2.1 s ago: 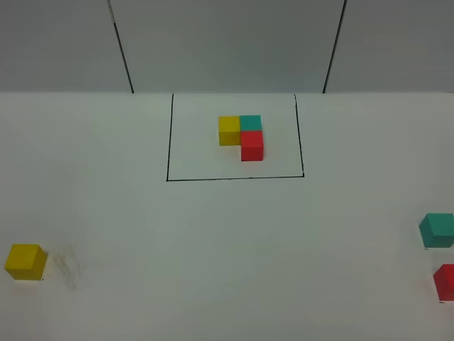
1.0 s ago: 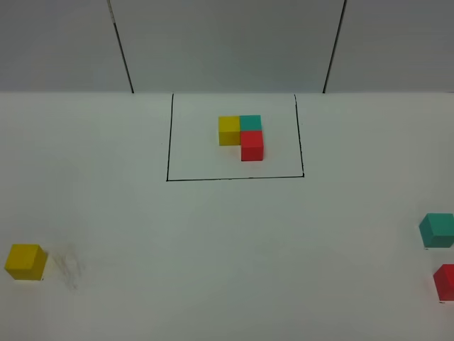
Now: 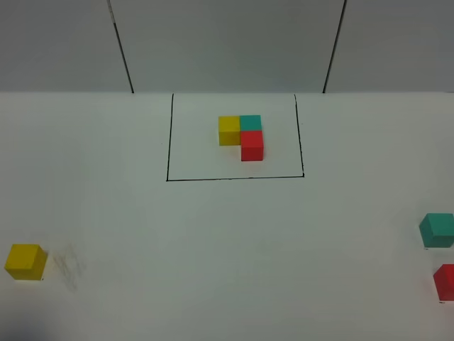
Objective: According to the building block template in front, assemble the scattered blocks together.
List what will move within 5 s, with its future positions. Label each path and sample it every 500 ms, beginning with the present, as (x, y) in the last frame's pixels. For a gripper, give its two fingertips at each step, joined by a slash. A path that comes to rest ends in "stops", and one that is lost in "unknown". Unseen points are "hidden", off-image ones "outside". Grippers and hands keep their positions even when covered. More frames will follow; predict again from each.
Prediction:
yellow cube: (26, 262) (26, 262) (26, 262) (26, 262) (26, 262) (27, 262) (27, 262) (28, 261) (71, 230) (124, 204) (202, 200)
left gripper: outside outside outside (26, 235)/(0, 235) (38, 250)/(0, 250) (42, 257)/(3, 257) (42, 261)/(8, 260) (43, 265)/(12, 263) (83, 235)/(59, 228) (133, 212)/(116, 197) (211, 222)/(198, 195)

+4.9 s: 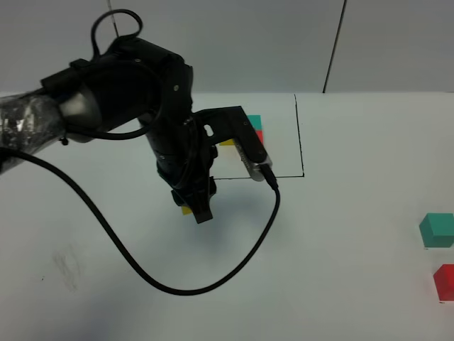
yellow cube: (194, 199) (238, 209) (242, 222) (247, 225) (248, 225) (248, 225) hidden (248, 225) stops
left gripper: (204, 220)/(189, 194) (238, 233)/(237, 200) (237, 247)/(243, 213) (242, 253)/(247, 217) (243, 254)/(248, 217) (245, 256)/(248, 215) (252, 230)/(243, 196) (248, 143)/(224, 140) outside outside outside

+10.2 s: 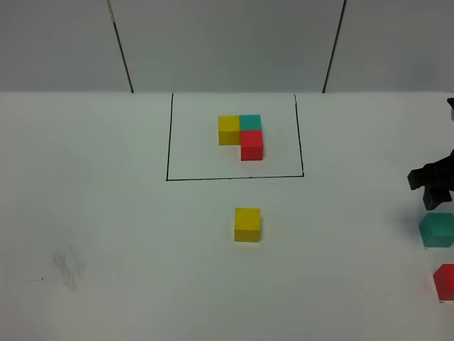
teal cube: (438, 230) (438, 230) (438, 230) hidden hidden (404, 195) (328, 188) (295, 193) (288, 202) (281, 206) (278, 213)
right gripper: (429, 208)/(453, 208) (419, 223)/(453, 222) (409, 237)/(453, 236) (423, 229)/(453, 225) (445, 213)/(453, 205) (400, 211)/(412, 187) (330, 208)/(333, 179) (300, 212)/(298, 183) (293, 223)/(289, 193) (285, 228)/(282, 197) (281, 235)/(280, 203)

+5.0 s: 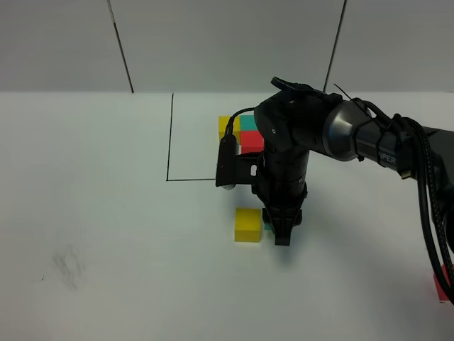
teal cube: (277, 214) (273, 213) (271, 220) (270, 226) stops
right gripper: (281, 235)/(279, 204) (277, 235)/(275, 203) (275, 242)/(273, 211) (274, 247)/(272, 216) (276, 248)/(272, 217) (277, 249)/(272, 216) (275, 245)/(272, 206) (292, 232)/(308, 187) (347, 238)/(369, 207) (414, 256)/(432, 247) (434, 269)/(453, 269)

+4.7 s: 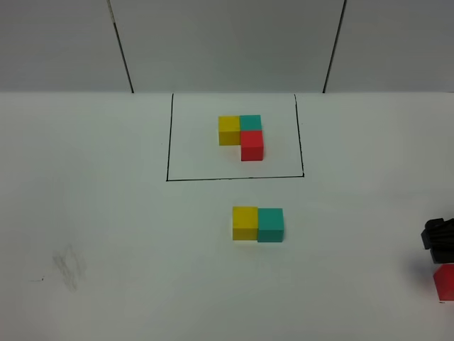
red cube: (450, 282) (450, 282) (450, 282) (450, 282) (443, 281) (414, 275) (384, 270) (349, 266) (305, 264) (271, 263) (272, 261)
right gripper: (438, 262)/(453, 262) (432, 273)/(453, 273) (421, 283)/(453, 283) (422, 289)/(453, 289) (424, 288)/(448, 286) (395, 281)/(423, 280) (366, 274)/(398, 274) (331, 270)/(365, 270) (288, 268)/(322, 268) (255, 267)/(288, 267) (256, 266)/(289, 266)

